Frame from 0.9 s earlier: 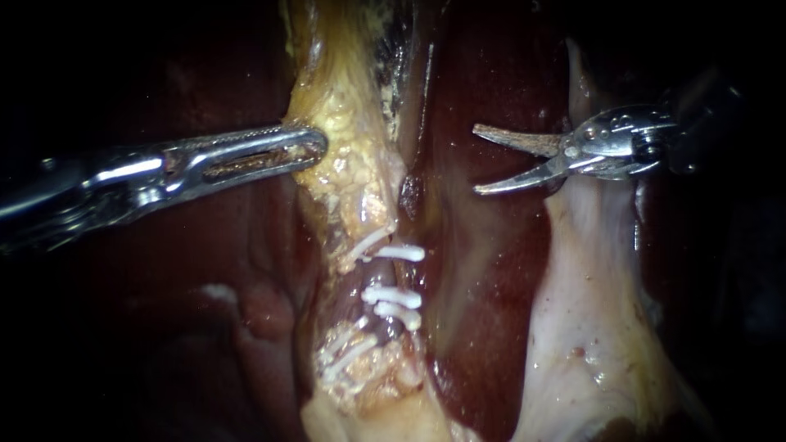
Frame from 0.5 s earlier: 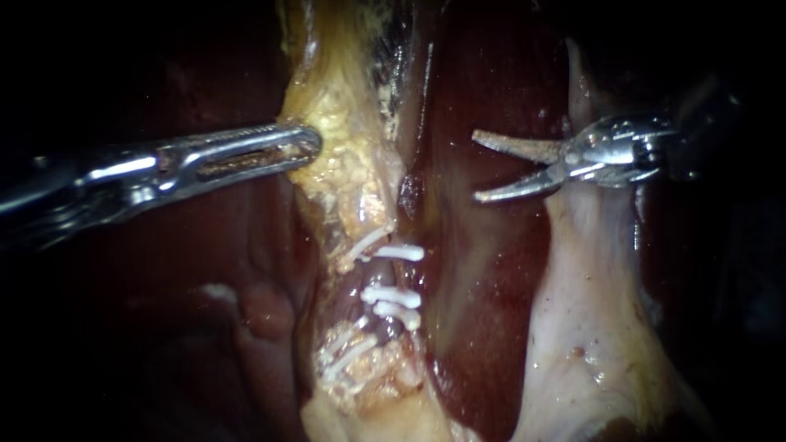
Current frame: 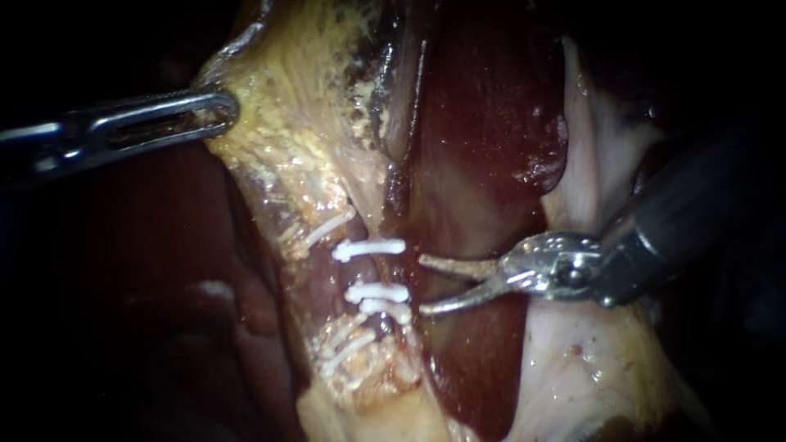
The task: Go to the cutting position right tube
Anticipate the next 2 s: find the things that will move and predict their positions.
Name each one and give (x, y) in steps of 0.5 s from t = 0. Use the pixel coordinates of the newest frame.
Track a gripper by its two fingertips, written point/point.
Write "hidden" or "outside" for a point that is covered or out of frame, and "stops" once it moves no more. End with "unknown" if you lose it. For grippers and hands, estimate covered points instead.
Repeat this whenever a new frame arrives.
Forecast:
right gripper: (420, 259)/(420, 309) (389, 266)/(381, 311) (371, 278)/(362, 310) (352, 289)/(344, 310) (334, 301)/(325, 309)

